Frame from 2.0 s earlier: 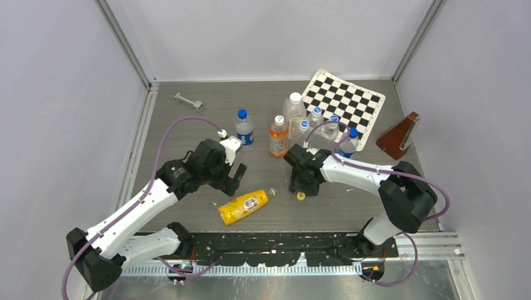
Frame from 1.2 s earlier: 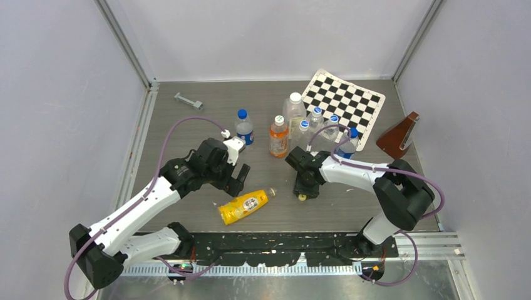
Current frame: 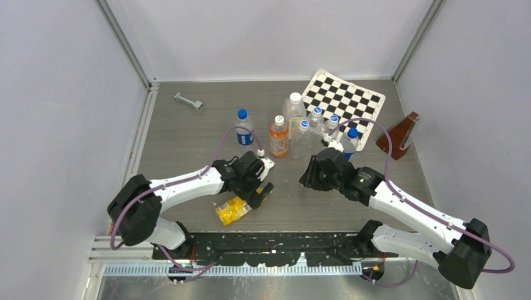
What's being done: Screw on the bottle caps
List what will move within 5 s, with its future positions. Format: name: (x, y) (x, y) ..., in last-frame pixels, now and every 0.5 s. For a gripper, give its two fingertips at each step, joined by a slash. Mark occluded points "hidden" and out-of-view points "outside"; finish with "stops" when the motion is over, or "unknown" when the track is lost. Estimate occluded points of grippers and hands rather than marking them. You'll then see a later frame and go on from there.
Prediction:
yellow juice bottle: (241, 206) (240, 206) (242, 199) (245, 186) (250, 182) (251, 184) (250, 188) (250, 186) (251, 180) (253, 175) (257, 171)
yellow bottle cap: hidden hidden hidden hidden (286, 173) (284, 175) (283, 179) (280, 176) (277, 168) (275, 160) (279, 158)
robot's left gripper: (242, 189)/(259, 204) (243, 194)/(258, 205) (247, 185)/(259, 195) (249, 171)/(258, 186) (257, 169)/(262, 187) (260, 170)/(264, 189) (259, 174)/(264, 192) (262, 181)/(264, 200) (260, 169)/(265, 187) (258, 159)/(266, 176) (261, 156)/(269, 173)
robot's right gripper: (302, 181)/(309, 182) (300, 179)/(307, 180) (297, 177)/(304, 177) (289, 170)/(295, 167) (285, 176)/(288, 170) (283, 177)/(286, 170) (282, 180)/(284, 173) (284, 189)/(284, 181) (278, 174)/(280, 167) (274, 162)/(278, 157) (275, 158)/(282, 157)

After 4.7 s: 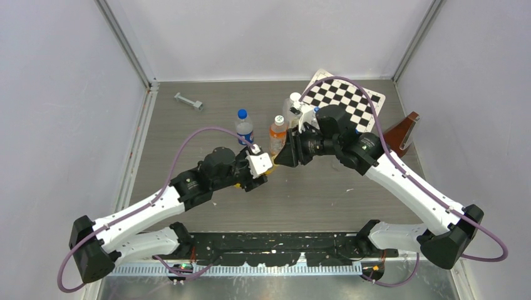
yellow juice bottle: (254, 173) (259, 169) (261, 165) (263, 163) (266, 165) (261, 174) (261, 187) (262, 194) stops
yellow bottle cap: (276, 159) (282, 157) (285, 160) (288, 161) (290, 155) (282, 155) (281, 167) (281, 174) stops
robot's left gripper: (260, 159)/(267, 176) (262, 155)/(270, 171) (267, 155)/(275, 170) (271, 151)/(280, 165) (273, 150)/(284, 164) (265, 160)/(275, 174) (267, 175)/(272, 191) (271, 183)/(272, 200) (271, 186)/(272, 203) stops
robot's right gripper: (275, 162)/(281, 158) (277, 155)/(283, 156) (281, 157)/(288, 161) (283, 159)/(290, 165) (287, 144)/(299, 155) (287, 140)/(306, 149) (292, 171)/(302, 153) (291, 187)/(289, 167) (287, 186)/(284, 169) (284, 185)/(281, 173) (283, 185)/(280, 173)

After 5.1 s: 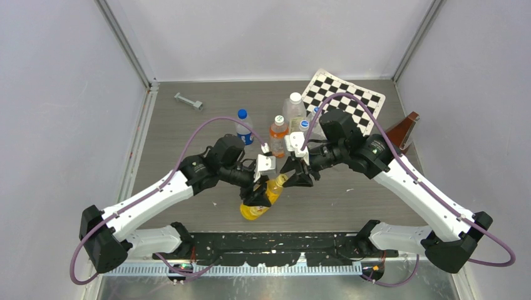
yellow juice bottle: (261, 198) (263, 196) (261, 189) (261, 177) (265, 174) (273, 180) (277, 181) (276, 180) (275, 178) (273, 175) (275, 180)
yellow bottle cap: (282, 178) (283, 176) (281, 172) hidden (280, 152) (280, 154) (280, 155) (280, 154) (278, 152) (277, 148) (278, 153)
robot's left gripper: (271, 188)/(271, 204) (273, 185)/(273, 202) (270, 178)/(272, 194) (268, 163)/(276, 178) (267, 159)/(277, 173) (276, 165)/(284, 179) (279, 165)/(287, 179) (278, 164)/(286, 178) (276, 162)/(285, 176) (272, 160)/(282, 172) (277, 165)/(284, 178)
robot's right gripper: (283, 185)/(280, 172) (282, 182)/(281, 172) (280, 176)/(281, 168) (275, 164)/(284, 160) (284, 152)/(301, 146) (278, 146)/(294, 138) (274, 148)/(286, 141) (273, 151)/(283, 144) (274, 152)/(283, 145) (277, 153)/(286, 147) (273, 148)/(285, 140)

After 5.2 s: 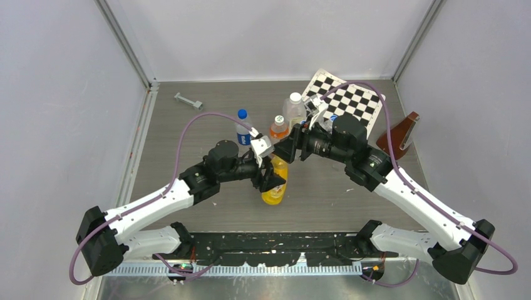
yellow juice bottle: (275, 181) (275, 178) (269, 172) (264, 180) (262, 186) (261, 190) (260, 187) (252, 173) (249, 174) (254, 189) (255, 193)
yellow bottle cap: (278, 155) (277, 152) (272, 144) (273, 153) (276, 163) (278, 168) (278, 167) hidden hidden (282, 180) (282, 182)
robot's left gripper: (278, 166)/(285, 179) (277, 163)/(284, 177) (271, 159)/(280, 171) (267, 166)/(275, 179) (268, 174)/(271, 190) (268, 179)/(270, 195) (268, 178)/(270, 194) (255, 161)/(262, 177) (255, 161)/(260, 178) (264, 180)/(265, 197) (266, 184)/(266, 200)
robot's right gripper: (269, 148)/(280, 141) (267, 151)/(276, 144) (274, 154)/(283, 148) (286, 162)/(295, 152) (286, 175)/(289, 159) (279, 174)/(279, 161) (276, 172)/(276, 164) (272, 158)/(278, 158) (281, 155)/(290, 151) (292, 181)/(292, 163) (288, 187)/(283, 170)

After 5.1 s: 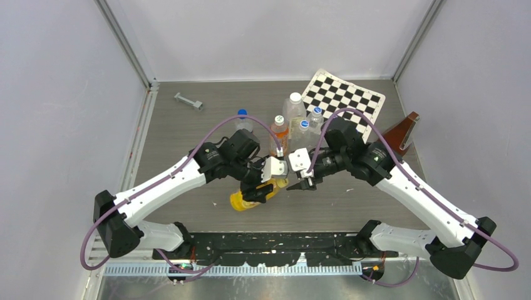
yellow juice bottle: (256, 194) (255, 193) (251, 185) (252, 180) (254, 189) (256, 191) (256, 185) (255, 173) (254, 172) (255, 174) (268, 174)
yellow bottle cap: (282, 182) (282, 181) (280, 177) hidden (283, 180) (285, 183) (285, 183) hidden (280, 157) (279, 155) (287, 154)
robot's left gripper: (266, 184)/(266, 201) (266, 186)/(266, 202) (260, 172)/(262, 189) (260, 169)/(263, 187) (265, 178)/(266, 196) (267, 181)/(267, 198) (265, 178)/(266, 196) (264, 160)/(268, 178) (260, 156)/(268, 172) (263, 155)/(272, 170) (262, 159)/(274, 176)
robot's right gripper: (287, 188)/(282, 172) (284, 188)/(281, 178) (276, 172)/(281, 168) (282, 174)/(288, 164) (288, 189)/(285, 170) (285, 187)/(281, 172) (281, 180)/(281, 174) (281, 160)/(287, 161) (282, 152)/(293, 155) (276, 148)/(287, 148) (277, 155)/(283, 154)

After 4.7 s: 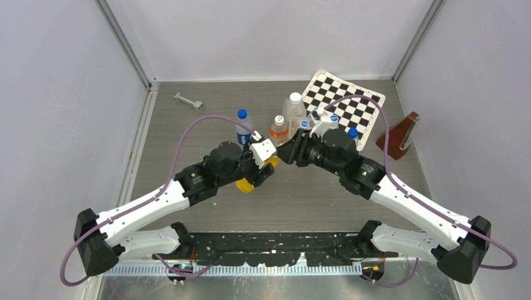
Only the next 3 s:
yellow juice bottle: (256, 175) (275, 174) (284, 173) (292, 172) (297, 172) stops
yellow bottle cap: (279, 155) (291, 154) hidden hidden hidden (300, 155) (300, 155)
robot's left gripper: (264, 156)/(274, 170) (252, 154)/(270, 175) (206, 150)/(232, 166) (193, 154)/(220, 167) (191, 154)/(218, 166) (186, 154)/(215, 166) (160, 157)/(189, 167)
robot's right gripper: (275, 150)/(282, 150) (285, 156)/(292, 154) (299, 152)/(307, 148) (295, 155)/(303, 151) (293, 158)/(304, 153) (302, 154)/(327, 144) (351, 161)/(374, 154)

